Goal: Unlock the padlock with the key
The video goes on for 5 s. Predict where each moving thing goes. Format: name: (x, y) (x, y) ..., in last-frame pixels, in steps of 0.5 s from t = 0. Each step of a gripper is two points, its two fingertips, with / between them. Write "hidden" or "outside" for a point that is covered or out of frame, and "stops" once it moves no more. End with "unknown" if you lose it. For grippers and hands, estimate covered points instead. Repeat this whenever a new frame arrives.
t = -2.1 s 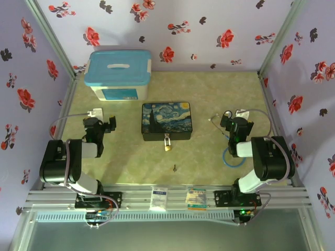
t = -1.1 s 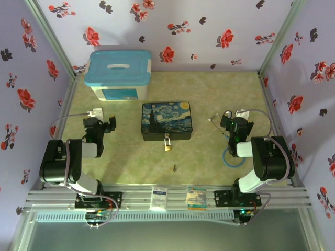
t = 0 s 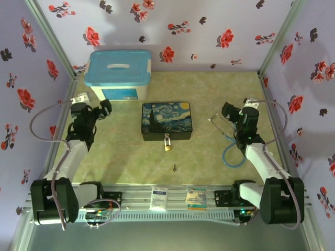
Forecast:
small metal key: (175, 168) (175, 168) hidden hidden hidden hidden hidden (178, 159) (175, 157) (170, 153) (166, 150)
robot's left gripper: (86, 105)/(104, 99) (118, 122)/(132, 118) (130, 143)/(145, 139) (132, 146)/(148, 142) (132, 145)/(148, 141) (131, 144)/(147, 139) (131, 144)/(146, 139) (138, 145)/(152, 140) (148, 137)/(157, 129) (159, 137)/(167, 133) (161, 137)/(165, 135)
robot's right gripper: (231, 103)/(249, 109) (197, 128)/(213, 131) (178, 154)/(191, 152) (172, 162)/(181, 160) (170, 168)/(178, 165) (173, 168)/(178, 167) (174, 167)/(175, 167) (182, 164)/(182, 164) (180, 151)/(180, 151) (167, 146)/(167, 145) (164, 143)/(164, 143)

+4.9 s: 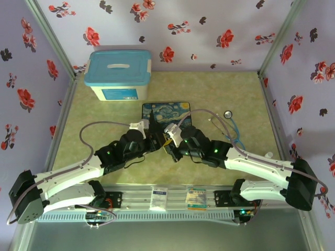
small metal key: (166, 150) (165, 150) (165, 138) (167, 128) (166, 125) (166, 125) (167, 125) (168, 124) (168, 124) (168, 124) (173, 128)
robot's left gripper: (161, 137)/(165, 135) (163, 137)/(164, 137) (166, 127)/(166, 127) (166, 121)/(166, 121) (163, 119)/(163, 119) (165, 118)/(165, 118) (166, 117)/(166, 117) (168, 115)/(168, 115) (168, 114)/(168, 114) (167, 114)/(168, 114) (148, 113)/(158, 109)
robot's right gripper: (164, 143)/(164, 143) (164, 143)/(164, 143) (167, 135)/(177, 128) (171, 122)/(172, 120) (169, 122)/(169, 121) (168, 123)/(167, 121) (169, 124)/(168, 123) (170, 124)/(169, 123) (170, 123)/(170, 122) (170, 122)/(170, 122) (174, 125)/(175, 125)

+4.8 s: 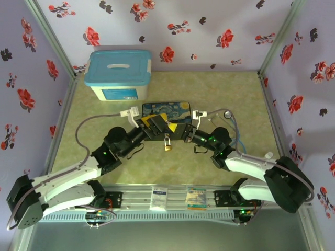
small metal key: (169, 124) (180, 134) (190, 143) (190, 145) (191, 146) (190, 146) (188, 146) (184, 149) (180, 150) (177, 148) (175, 146)
robot's left gripper: (156, 115)/(164, 112) (153, 128)/(166, 124) (160, 142)/(171, 139) (162, 142)/(172, 142) (166, 144)/(173, 144) (168, 144)/(173, 144) (170, 144)/(173, 143) (171, 143)/(173, 143) (172, 140)/(173, 140) (170, 140)/(171, 139) (169, 138)/(170, 137)
robot's right gripper: (171, 124)/(171, 124) (185, 134)/(185, 134) (192, 143)/(192, 143) (193, 147)/(193, 147) (193, 147)/(193, 147) (193, 148)/(193, 148) (190, 147)/(191, 147) (185, 150)/(185, 150) (180, 151)/(180, 151) (177, 151)/(177, 151) (177, 148)/(177, 148)

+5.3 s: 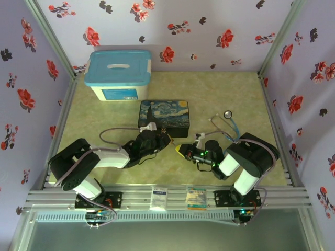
robot's right gripper: (177, 147)/(177, 147) (177, 146)/(177, 146) (176, 144)/(176, 144) (176, 144)/(176, 144) (177, 142)/(177, 142) (176, 141)/(176, 141) (176, 141)/(176, 141) (176, 144)/(177, 144) (177, 146)/(177, 146) (177, 145)/(180, 146) (182, 147)/(189, 146)

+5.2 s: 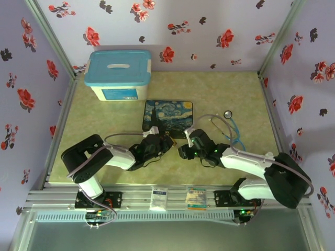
small metal key: (176, 145) (176, 145) (175, 145) hidden hidden hidden (177, 144) (178, 142) (179, 139) stops
brass padlock: (171, 139) (171, 139) (171, 139) (171, 139) (171, 139) (171, 138) (171, 138) (172, 136) (173, 133) stops
robot's left gripper: (173, 140)/(174, 139) (173, 140)/(173, 140) (173, 140)/(173, 140) (173, 140)/(173, 140) (173, 140)/(173, 140) (173, 140)/(174, 140) (173, 139)/(174, 139) (174, 137)/(174, 137) (175, 133)/(175, 133) stops
robot's right gripper: (180, 148)/(186, 146) (177, 149)/(181, 146) (176, 149)/(180, 146) (174, 148)/(177, 145) (175, 148)/(178, 146) (177, 151)/(183, 147) (180, 141)/(183, 142) (177, 138)/(179, 140) (180, 138)/(181, 140) stops

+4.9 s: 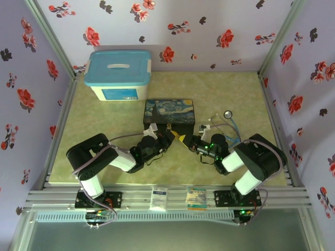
brass padlock: (173, 132) (172, 131) (171, 129) (171, 130) (171, 133) (170, 136) (170, 138) stops
robot's left gripper: (176, 133)/(176, 132) (174, 133)/(175, 133) (174, 130)/(174, 130) (174, 131)/(174, 130) (174, 138)/(175, 136) (167, 144)/(169, 140) (164, 142)/(165, 141) (161, 140)/(165, 138) (166, 140)/(167, 139) stops
robot's right gripper: (180, 137)/(181, 137) (179, 137)/(179, 137) (179, 134)/(179, 134) (179, 134)/(179, 135) (180, 141)/(180, 141) (179, 142)/(179, 142) stops

